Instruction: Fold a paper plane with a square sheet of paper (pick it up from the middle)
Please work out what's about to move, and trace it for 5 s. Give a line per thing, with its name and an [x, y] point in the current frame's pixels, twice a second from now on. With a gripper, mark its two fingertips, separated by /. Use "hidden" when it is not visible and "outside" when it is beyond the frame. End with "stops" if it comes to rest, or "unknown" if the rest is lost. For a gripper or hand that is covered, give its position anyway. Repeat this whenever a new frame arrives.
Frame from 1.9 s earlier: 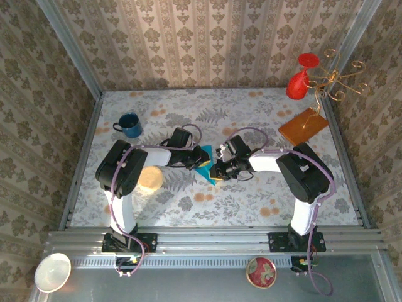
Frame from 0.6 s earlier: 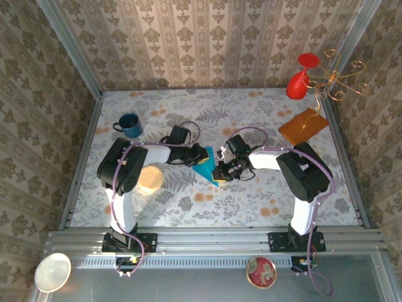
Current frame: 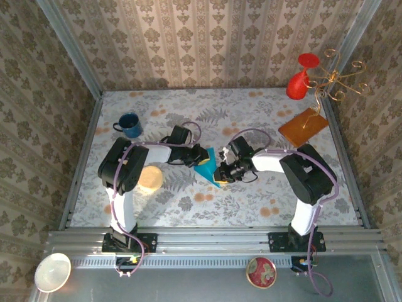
robot's left gripper: [207, 160]/[209, 158] [207, 160]/[209, 159] [207, 160]/[209, 158] [207, 159]/[209, 158] [208, 158]/[210, 157] [207, 163]/[209, 162] [199, 154]/[200, 153] [190, 146]/[192, 145] [208, 156]/[210, 156] [208, 161]/[209, 161] [208, 161]/[209, 161]
robot's right gripper: [215, 180]/[218, 180] [214, 169]/[217, 169] [211, 173]/[212, 174] [213, 175]/[214, 175] [213, 175]/[214, 175] [213, 175]/[214, 175] [214, 176]/[215, 176] [214, 176]/[215, 176] [214, 176]/[215, 176] [216, 175]/[217, 176] [213, 170]/[215, 171]

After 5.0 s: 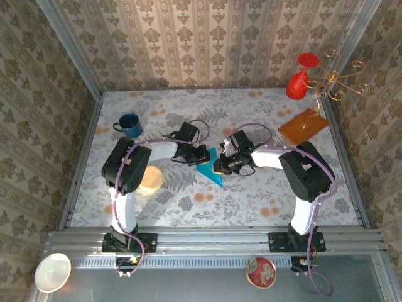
robot's left gripper: [208, 161]/[209, 161] [208, 162]/[209, 161] [208, 162]/[209, 161] [208, 162]/[209, 161] [208, 162]/[209, 161] [208, 161]/[209, 160] [212, 161]/[214, 161] [213, 167]/[214, 166] [203, 157]/[205, 156] [193, 144]/[194, 143] [183, 138]/[190, 135]
robot's right gripper: [214, 170]/[215, 171] [214, 174]/[214, 174] [220, 184]/[221, 184] [226, 191]/[227, 192] [219, 179]/[219, 179] [217, 181]/[218, 181] [217, 181]/[218, 181] [217, 182]/[217, 182] [216, 181]/[216, 181] [215, 180]/[217, 180] [217, 160]/[223, 162]

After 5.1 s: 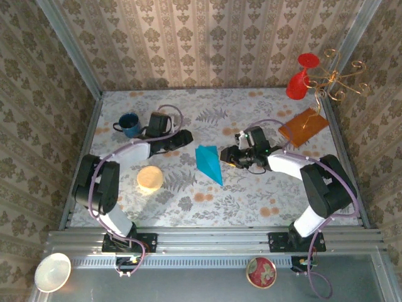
blue paper sheet: [209, 162] [209, 162] [210, 160] [212, 143] [209, 139] [205, 134] [199, 135] [193, 136] [188, 137] [191, 147] [190, 150]
robot's left gripper: [184, 142]/[192, 139] [183, 161]/[193, 155] [182, 159]/[196, 151] [193, 151]/[202, 145] [204, 142]/[209, 140] [207, 139]/[209, 139] [209, 138]/[210, 138] [201, 137]/[202, 137] [192, 145]/[192, 146] [188, 152]/[190, 153] [192, 154]/[197, 158]
robot's right gripper: [220, 158]/[226, 161] [216, 158]/[221, 159] [216, 160]/[216, 160] [214, 143]/[215, 143] [212, 133]/[212, 133] [213, 130]/[213, 130] [217, 131]/[219, 134] [234, 132]/[242, 137] [251, 140]/[261, 146] [255, 141]/[264, 148] [254, 142]/[264, 150]

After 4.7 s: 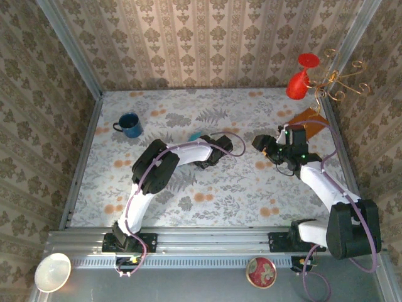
blue paper sheet: [190, 149] [190, 150] [190, 151] [190, 151] [199, 154] [209, 158] [218, 160] stops
robot's left gripper: [188, 153]/[191, 156] [201, 157]/[208, 160] [190, 154]/[205, 155] [176, 158]/[191, 153] [182, 155]/[194, 151] [201, 164]/[210, 160] [208, 167]/[213, 163] stops
robot's right gripper: [254, 142]/[264, 150] [254, 142]/[264, 150] [250, 142]/[262, 151] [244, 146]/[256, 155] [242, 148]/[253, 156] [236, 153]/[246, 161] [227, 170]/[232, 175] [226, 168]/[229, 172] [226, 168]/[230, 172] [223, 167]/[227, 170] [222, 165]/[225, 169]

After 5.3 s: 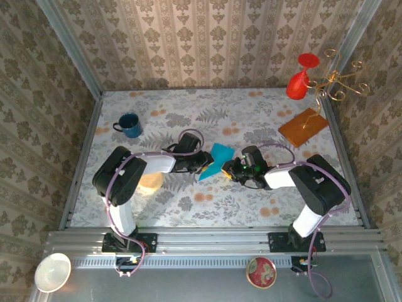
blue paper sheet: [217, 160] [217, 160] [219, 160] [223, 160] [226, 159] [227, 159] [227, 160] [227, 161] [225, 161] [223, 161] [222, 162]
robot's left gripper: [207, 166]/[212, 162] [207, 167]/[212, 162] [203, 165]/[210, 160] [205, 160]/[217, 164] [218, 162]/[226, 172] [222, 163]/[226, 171] [222, 166]/[225, 172] [221, 170]/[223, 172] [219, 169]/[221, 171] stops
robot's right gripper: [223, 168]/[225, 171] [222, 165]/[223, 167] [224, 167]/[225, 167] [231, 164]/[231, 165] [232, 162]/[233, 163] [233, 163]/[233, 163] [233, 163]/[233, 163] [234, 160]/[237, 166] [242, 159]/[250, 168] [234, 163]/[244, 170] [230, 164]/[238, 169]

